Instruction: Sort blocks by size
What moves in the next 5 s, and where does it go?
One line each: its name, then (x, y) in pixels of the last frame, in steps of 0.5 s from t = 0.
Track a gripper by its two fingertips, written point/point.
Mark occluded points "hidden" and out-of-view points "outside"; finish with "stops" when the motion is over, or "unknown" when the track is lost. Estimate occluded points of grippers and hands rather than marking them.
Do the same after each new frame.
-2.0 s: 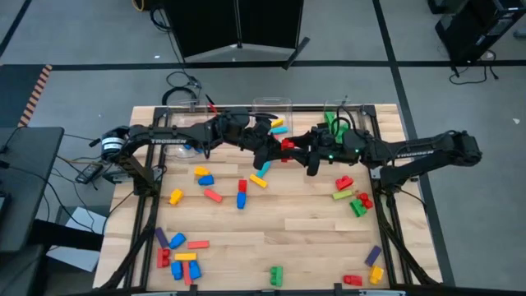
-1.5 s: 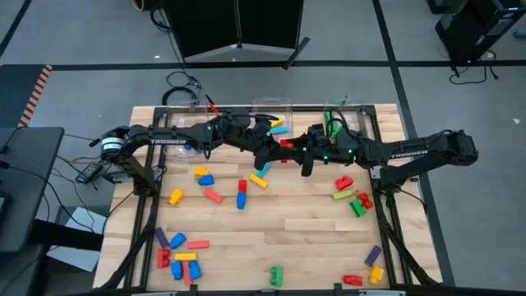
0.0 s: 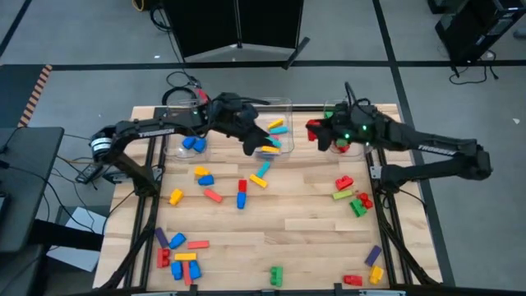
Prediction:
large red block: (313, 130) (336, 120) (346, 117) (345, 121) stops
robot's left gripper: (269, 136)/(271, 143) (246, 134)/(251, 141) (245, 144)/(251, 152) (246, 151)/(251, 159) (246, 152)/(251, 161) (246, 141)/(251, 153) (248, 139)/(252, 151) (250, 147)/(254, 159) (213, 164)/(222, 172) (182, 188)/(194, 193) (172, 193)/(183, 198)
robot's right gripper: (306, 126)/(310, 122) (329, 114)/(336, 113) (340, 114)/(347, 113) (338, 120)/(346, 119) (335, 121)/(345, 119) (339, 110)/(350, 108) (337, 111)/(345, 105) (336, 139)/(339, 129) (318, 169)/(320, 159) (315, 179)/(316, 169) (313, 181)/(314, 171)

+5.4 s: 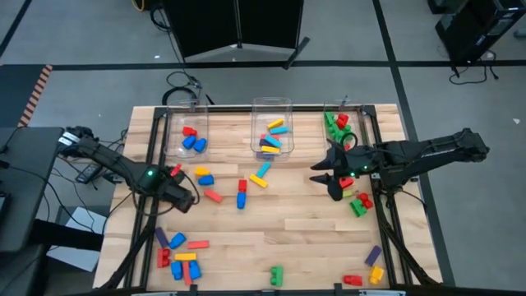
small yellow block: hidden hidden (173, 197) (173, 197) (174, 197) (185, 187) (198, 164) (197, 131) (199, 127) (201, 123) (199, 121)
robot's left gripper: (171, 193)/(181, 199) (175, 185)/(183, 193) (174, 190)/(181, 199) (175, 190)/(183, 198) (176, 193)/(182, 199) (189, 192)/(193, 196) (209, 157)/(214, 161) (195, 117)/(201, 119) (196, 116)/(201, 118) (195, 114)/(204, 118) (193, 111)/(205, 116)
robot's right gripper: (310, 179)/(311, 170) (305, 170)/(307, 162) (303, 166)/(305, 158) (298, 169)/(301, 161) (297, 170)/(300, 162) (298, 170)/(300, 161) (298, 169)/(301, 159) (299, 166)/(302, 157) (299, 153)/(304, 146) (299, 148)/(305, 141) (299, 148)/(305, 141)

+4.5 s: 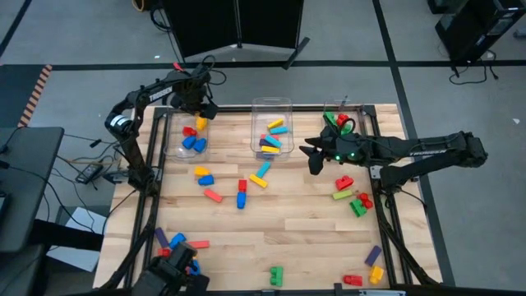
robot's left gripper: (195, 114)/(204, 118) (193, 111)/(205, 116) (210, 109)/(221, 117) (231, 135)/(241, 146) (241, 150)/(250, 162) (252, 159)/(257, 173) (239, 169)/(241, 184) (233, 176)/(234, 191) (236, 176)/(236, 191) (240, 176)/(240, 191) (243, 175)/(242, 190)
robot's right gripper: (299, 148)/(305, 141) (299, 148)/(305, 141) (299, 147)/(304, 140) (297, 153)/(301, 146) (296, 161)/(301, 149) (307, 163)/(315, 149) (336, 193)/(350, 182) (359, 226)/(377, 219) (372, 245)/(382, 230) (382, 256)/(374, 240) (382, 256)/(373, 243)

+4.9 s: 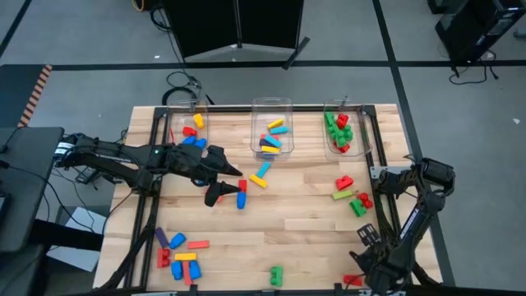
purple bar block: hidden hidden hidden hidden hidden (292, 170) hidden hidden hidden (263, 131) (263, 131)
robot's left gripper: (242, 175)/(242, 190) (243, 173)/(243, 188) (243, 173)/(243, 188) (243, 176)/(242, 191) (243, 176)/(242, 191) (231, 179)/(230, 193) (216, 163)/(216, 179) (215, 159)/(216, 174) stops
robot's right gripper: (382, 256)/(373, 243) (378, 256)/(370, 243) (373, 253)/(369, 246) (364, 247)/(364, 241) (339, 227)/(342, 222) (295, 182)/(299, 177) (264, 135)/(269, 131) (273, 132)/(278, 128) (271, 138)/(276, 133) (270, 139)/(278, 131) (270, 129)/(280, 119)

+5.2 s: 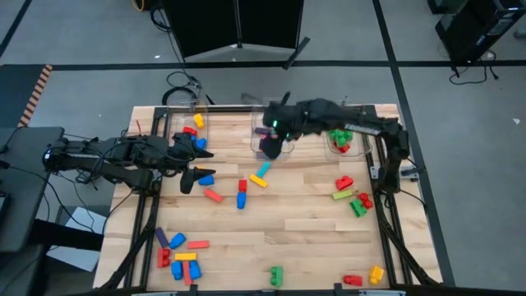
yellow bar block: (258, 181) hidden hidden hidden hidden hidden (266, 132) (272, 124) (274, 128) (276, 132) (276, 133)
robot's right gripper: (267, 141)/(277, 129) (260, 178)/(269, 165) (261, 188)/(269, 177) (258, 192)/(266, 182) (261, 194)/(264, 190) (262, 184)/(265, 179) (266, 136)/(270, 132) (274, 138)/(278, 135) (273, 144)/(280, 137) (269, 138)/(277, 130) (276, 137)/(284, 128)

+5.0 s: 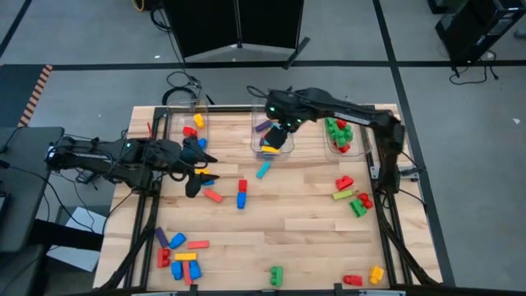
large green block: (276, 275) (276, 275) (276, 275) (276, 275) (276, 275) (276, 275) (275, 277) (275, 278) (279, 258) (286, 214) (292, 174)
robot's left gripper: (218, 161)/(219, 177) (218, 161)/(220, 177) (235, 170)/(233, 188) (270, 206)/(261, 223) (288, 251)/(273, 260) (284, 274)/(268, 278) (283, 275)/(268, 278) (276, 277)/(267, 279) (281, 260)/(274, 264) (290, 202)/(286, 209) (293, 171)/(292, 179)
robot's right gripper: (276, 137)/(284, 128) (296, 164)/(306, 157) (311, 190)/(321, 183) (323, 202)/(332, 192) (342, 218)/(349, 206) (347, 224)/(354, 213) (350, 227)/(357, 217) (349, 227)/(357, 218) (347, 227)/(355, 219) (331, 222)/(338, 216) (309, 192)/(317, 189)

